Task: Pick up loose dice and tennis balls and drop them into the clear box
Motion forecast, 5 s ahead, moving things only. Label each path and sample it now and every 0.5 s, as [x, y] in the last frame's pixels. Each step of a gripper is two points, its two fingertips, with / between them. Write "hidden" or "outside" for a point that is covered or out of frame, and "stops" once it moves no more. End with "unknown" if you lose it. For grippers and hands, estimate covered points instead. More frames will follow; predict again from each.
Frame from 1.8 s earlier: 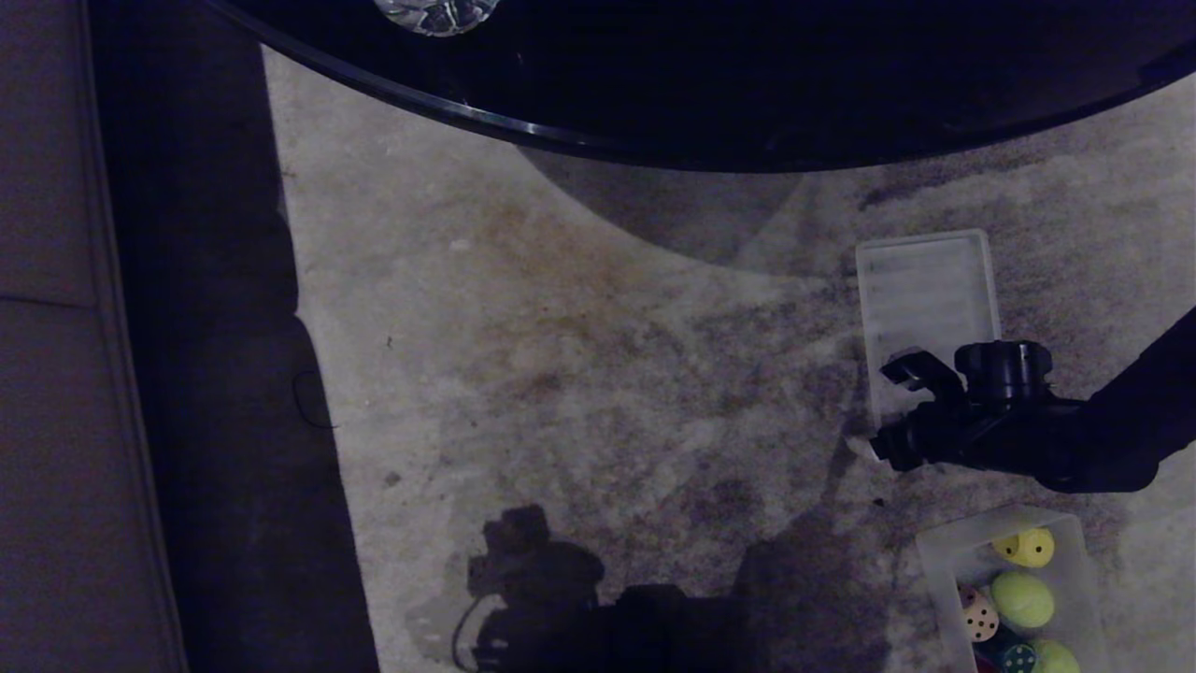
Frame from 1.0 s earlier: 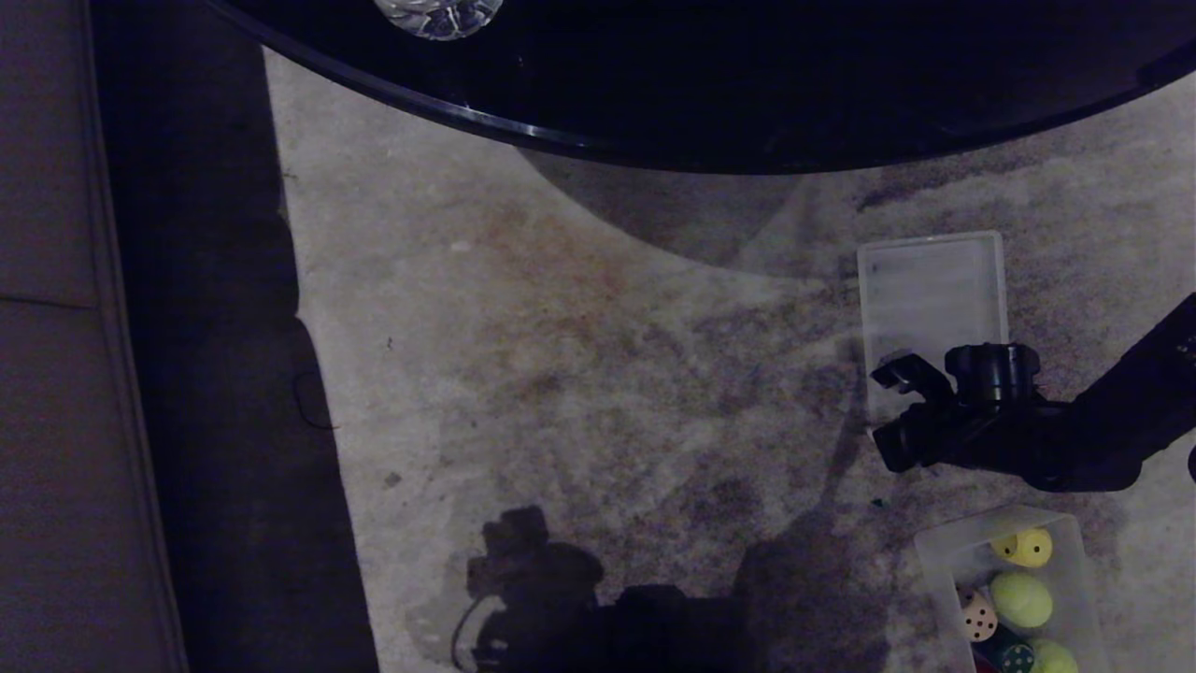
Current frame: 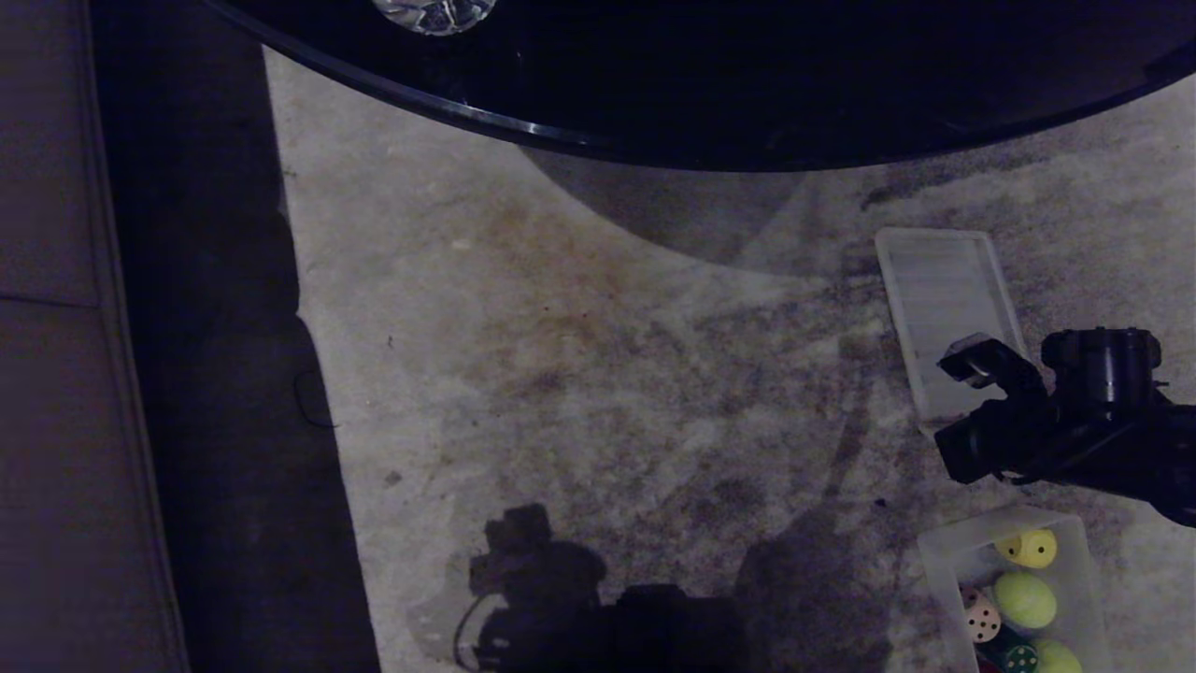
translucent plastic lid: [959, 325] [959, 336] [959, 346] [956, 354] [948, 355] stops
robot's right gripper: [925, 434]/[930, 432] [954, 455]/[958, 453] [953, 483]/[958, 481] [912, 451]/[917, 450] [890, 461]/[936, 450] [906, 457]/[974, 462] [911, 470]/[986, 476] [904, 470]/[978, 496] [910, 437]/[973, 488] [917, 421]/[972, 481] [923, 425]/[968, 493]

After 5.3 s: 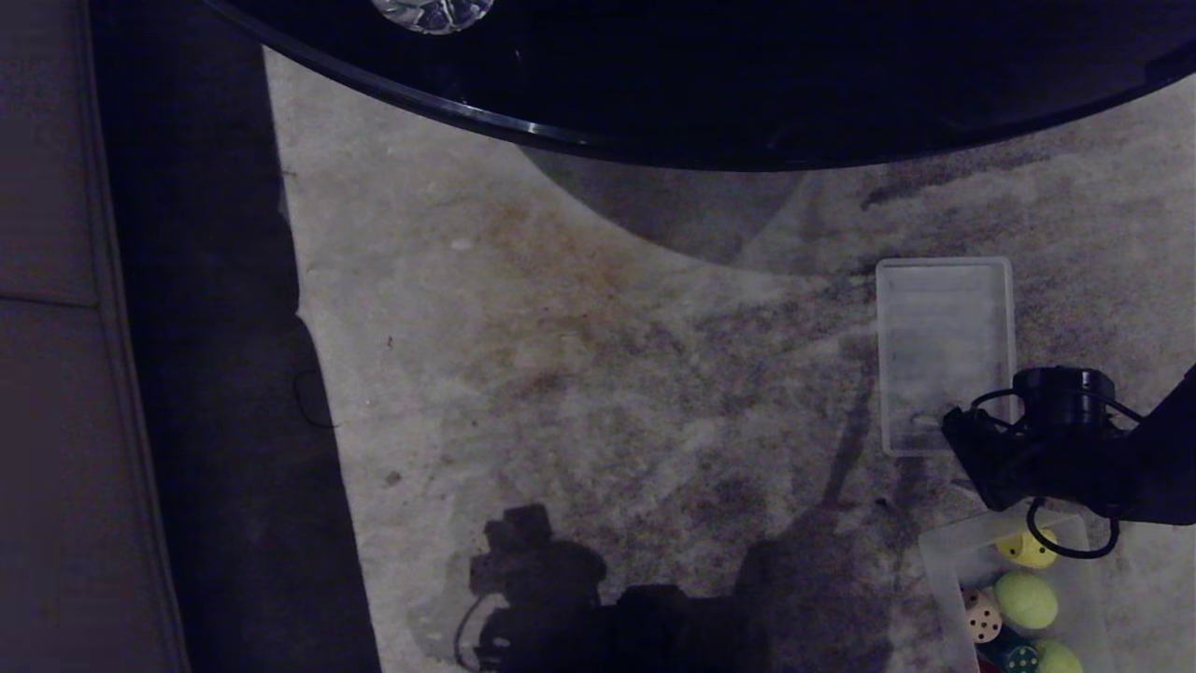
translucent plastic lid: [946, 355] [931, 349] [916, 343] [905, 326] [914, 321] [945, 322] [956, 326] [949, 339] [953, 342] [946, 336] [941, 336]
robot's right gripper: [924, 427]/[963, 488] [931, 437]/[950, 467] [940, 445]/[944, 452] [940, 412]/[942, 414] [970, 411]/[971, 413] [1022, 418]/[1024, 421] [1052, 420]/[1054, 422] [1063, 412]/[1066, 413] [1066, 433]/[1068, 435] [1061, 421]/[1063, 423] [1053, 426]/[1055, 428]

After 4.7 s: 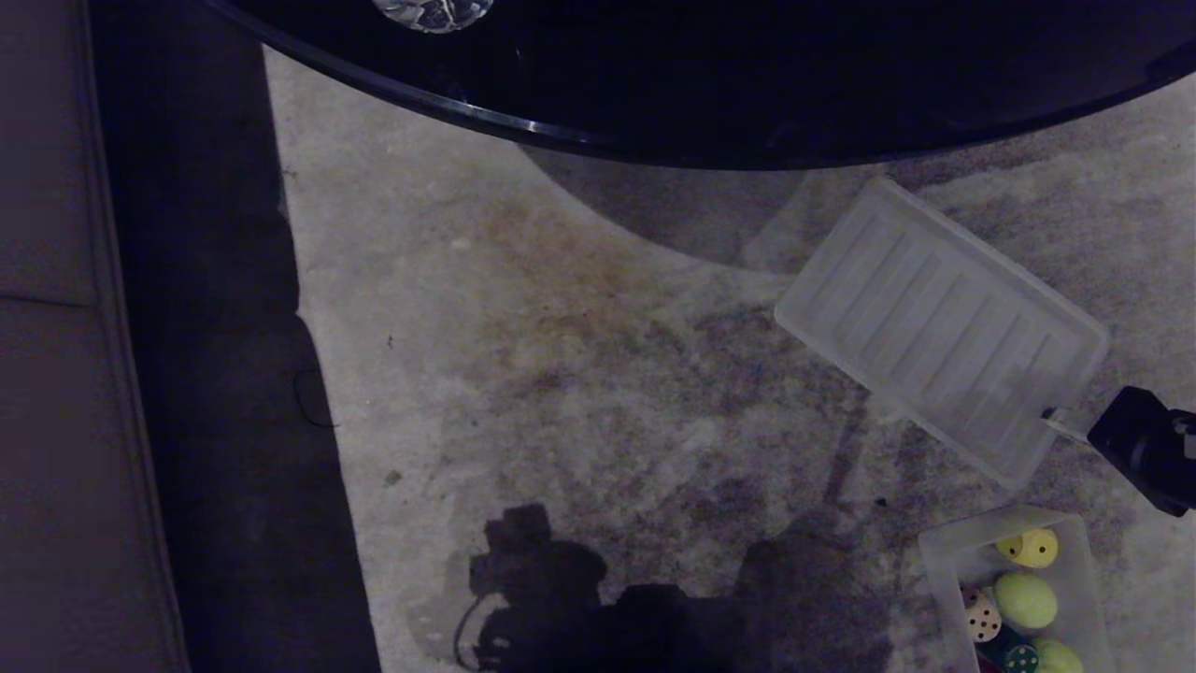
translucent plastic lid: [942, 333] [940, 338] [938, 344] [938, 349] [938, 350] [938, 350] [938, 350] [938, 352] [946, 351] [961, 347] [979, 334]

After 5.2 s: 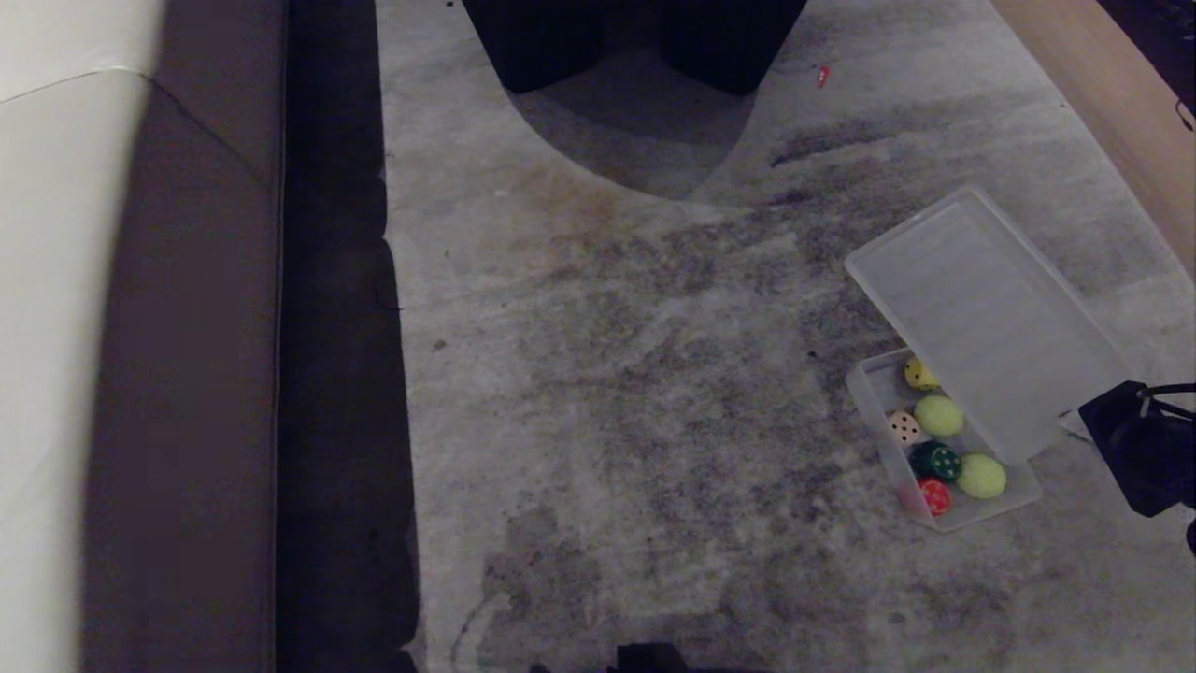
translucent plastic lid: [987, 327] [978, 353] [956, 393] [940, 426] [946, 432] stops
robot's right gripper: [1071, 425]/[1072, 428] [1046, 441]/[1047, 444] [1011, 479]/[1012, 482] [992, 516]/[994, 518] [1010, 530]/[1012, 532] [998, 531]/[999, 533] [988, 514]/[1006, 548] [989, 492]/[1027, 548] [972, 513]/[983, 522] [940, 523]/[942, 524] [931, 525]/[932, 526]

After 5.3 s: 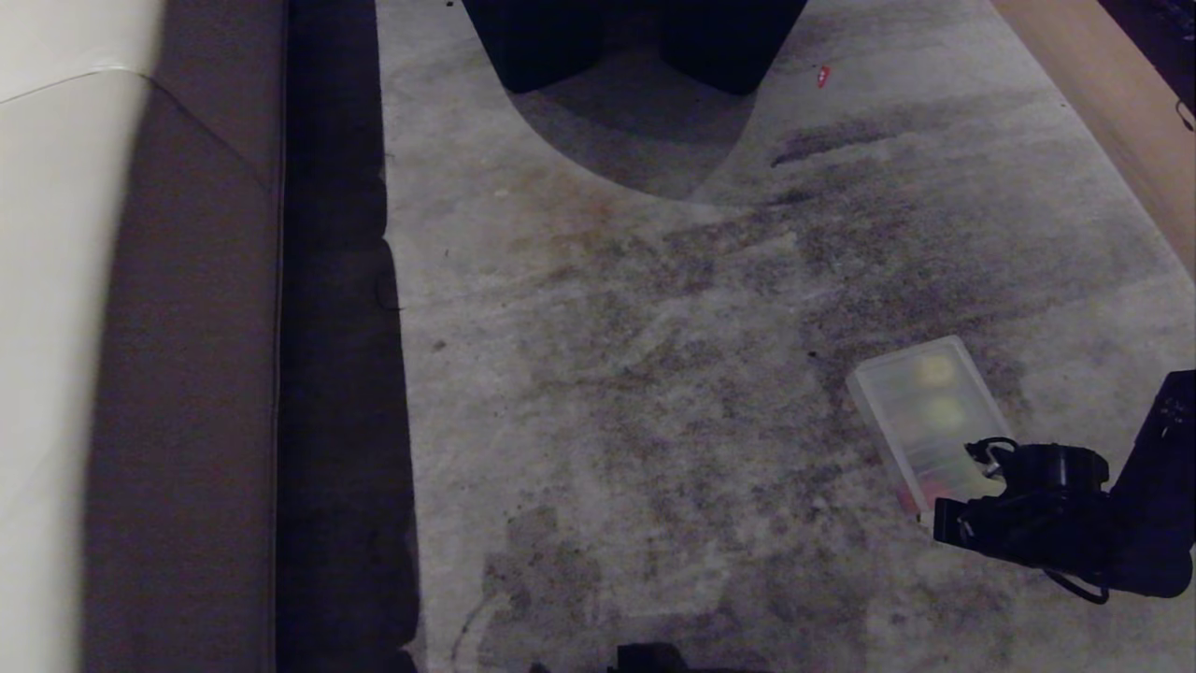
translucent plastic lid: [944, 437] [953, 430] [951, 432] [951, 432] [951, 432] [951, 432] [951, 432] [951, 432] [946, 439] [932, 457] [919, 480]
robot's right gripper: [927, 524]/[928, 525] [929, 515]/[930, 515] [932, 511]/[933, 512] [967, 488]/[969, 488] [1042, 542]/[1044, 542] outside outside outside stops

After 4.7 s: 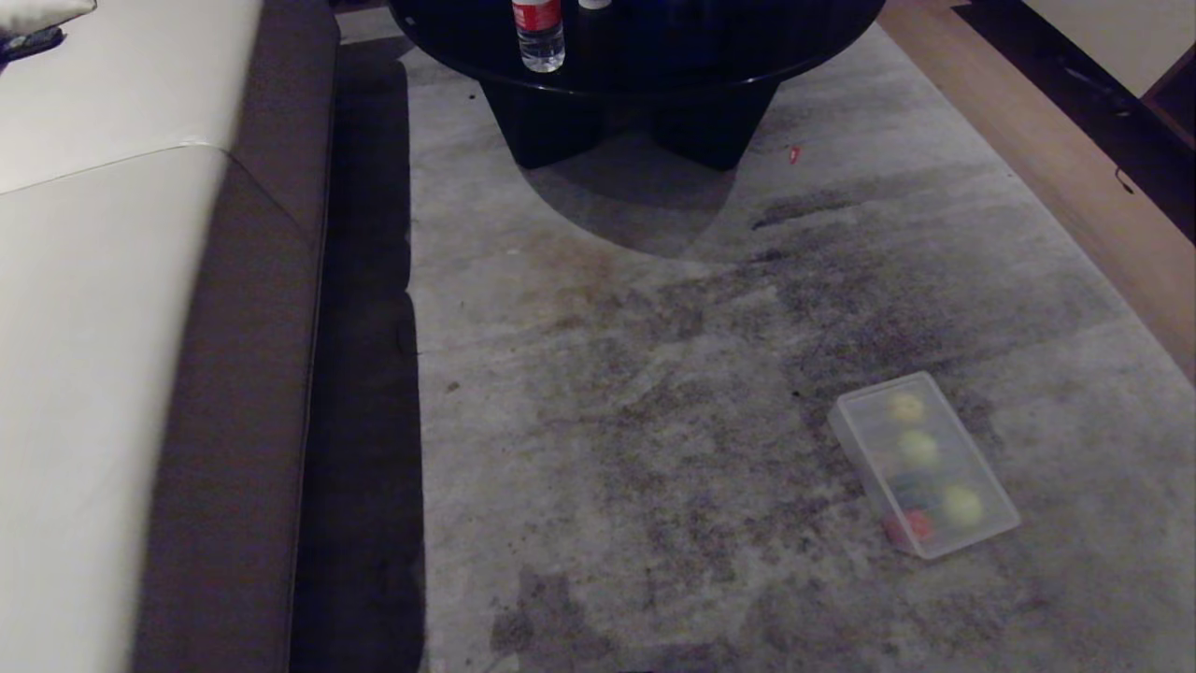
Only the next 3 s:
translucent plastic lid: [927, 464] [915, 488] [906, 511] [898, 534] [894, 561] [891, 587] [890, 604]

